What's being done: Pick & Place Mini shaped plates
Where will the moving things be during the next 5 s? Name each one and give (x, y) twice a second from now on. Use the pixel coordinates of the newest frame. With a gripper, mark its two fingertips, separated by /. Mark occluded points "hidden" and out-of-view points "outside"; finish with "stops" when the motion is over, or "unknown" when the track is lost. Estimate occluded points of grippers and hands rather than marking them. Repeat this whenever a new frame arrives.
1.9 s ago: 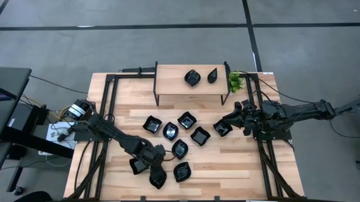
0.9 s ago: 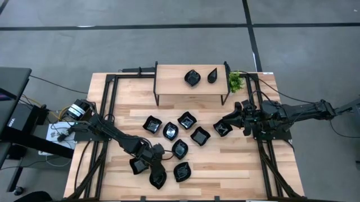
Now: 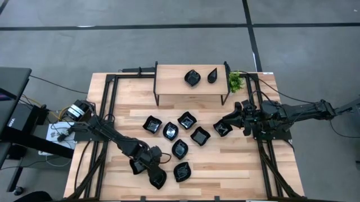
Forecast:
black leaf-shaped mini plate: (158, 179) (158, 179) (158, 179) (157, 180) (161, 177) (166, 164) (175, 138) (179, 114) (179, 102) (178, 89) (178, 82)
robot's left gripper: (154, 168)/(156, 171) (154, 168)/(156, 172) (155, 169)/(156, 170) (156, 169)/(156, 170) (159, 166)/(159, 166) (163, 154)/(163, 154) (172, 129)/(172, 130) (174, 106)/(174, 106) (173, 91)/(173, 91) (172, 77)/(172, 77) (171, 76)/(171, 76)
robot's right gripper: (223, 121)/(222, 119) (223, 121)/(222, 119) (223, 121)/(222, 119) (223, 121)/(222, 119) (223, 121)/(222, 119) (223, 121)/(222, 118) (219, 119)/(218, 116) (207, 111)/(208, 108) (194, 104)/(196, 100) (186, 90)/(189, 86) (186, 80)/(189, 77)

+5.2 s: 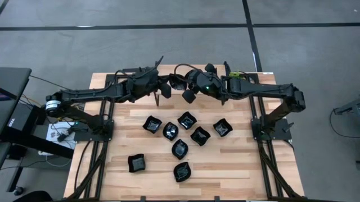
black leaf-shaped mini plate: (178, 82) (178, 81) (178, 81) (178, 81) (178, 82) (180, 81) (187, 76) (189, 72) (191, 73) stops
robot's left gripper: (170, 76)/(170, 76) (171, 75)/(171, 75) (171, 75)/(171, 75) (171, 75)/(171, 75) (170, 74)/(172, 75) (163, 68)/(166, 70) (157, 69)/(161, 71) (156, 69)/(159, 72) (155, 72)/(158, 76) (150, 79)/(152, 83) (152, 92)/(152, 97)
robot's right gripper: (186, 79)/(189, 76) (185, 79)/(188, 76) (185, 78)/(186, 77) (185, 78)/(185, 78) (185, 78)/(185, 78) (186, 77)/(186, 77) (195, 74)/(195, 74) (196, 74)/(196, 74) (198, 77)/(198, 77) stops

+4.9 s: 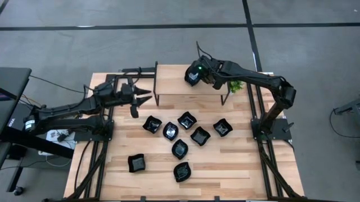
robot's right gripper: (200, 75)/(200, 76) (198, 78)/(198, 78) (197, 77)/(198, 78) (195, 76)/(197, 77) (194, 83)/(196, 83) (197, 113)/(198, 112) (190, 132)/(191, 130) (183, 144)/(183, 142) stops

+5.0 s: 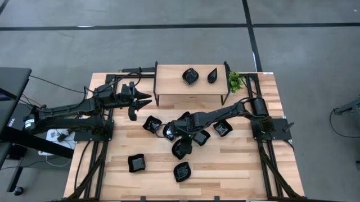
black leaf-shaped mini plate: (180, 149) (180, 149) (180, 149) (179, 149) (180, 149) (181, 149) (183, 150) (182, 149) (181, 145) (179, 136) (180, 119)
robot's right gripper: (182, 145)/(182, 143) (182, 145)/(182, 143) (181, 143)/(181, 141) (182, 145)/(183, 143) (181, 145)/(182, 143) (182, 144)/(182, 144) (182, 144)/(182, 143) (181, 142)/(181, 142) (181, 142)/(181, 142) (180, 132)/(180, 132) (182, 114)/(182, 114)

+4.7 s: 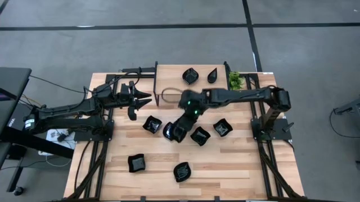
black leaf-shaped mini plate: (178, 133) (182, 110) (187, 87) (191, 69) (191, 70) (190, 73) stops
robot's right gripper: (180, 124)/(180, 124) (183, 105)/(183, 105) (192, 79)/(192, 79) (198, 62)/(198, 62) (195, 64)/(195, 64) (195, 65)/(195, 65) (194, 68)/(194, 68) stops

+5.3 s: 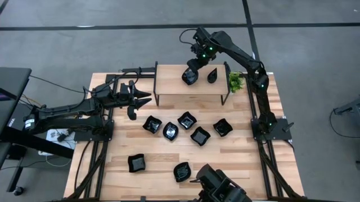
robot's left gripper: (151, 94)/(152, 99) (151, 94)/(152, 99) (151, 95)/(152, 99) (152, 97)/(151, 101) (152, 98)/(151, 102) (164, 112)/(164, 116) (175, 116)/(176, 119) (174, 135)/(177, 137) (173, 143)/(177, 143) (166, 140)/(170, 138) (167, 139)/(171, 137)
robot's right gripper: (194, 69)/(195, 69) (196, 70)/(198, 69) (209, 79)/(209, 76) (211, 83)/(211, 81) (213, 109)/(213, 107) (223, 116)/(222, 113) (227, 114)/(226, 111) (226, 116)/(225, 114) (226, 118)/(225, 115) stops

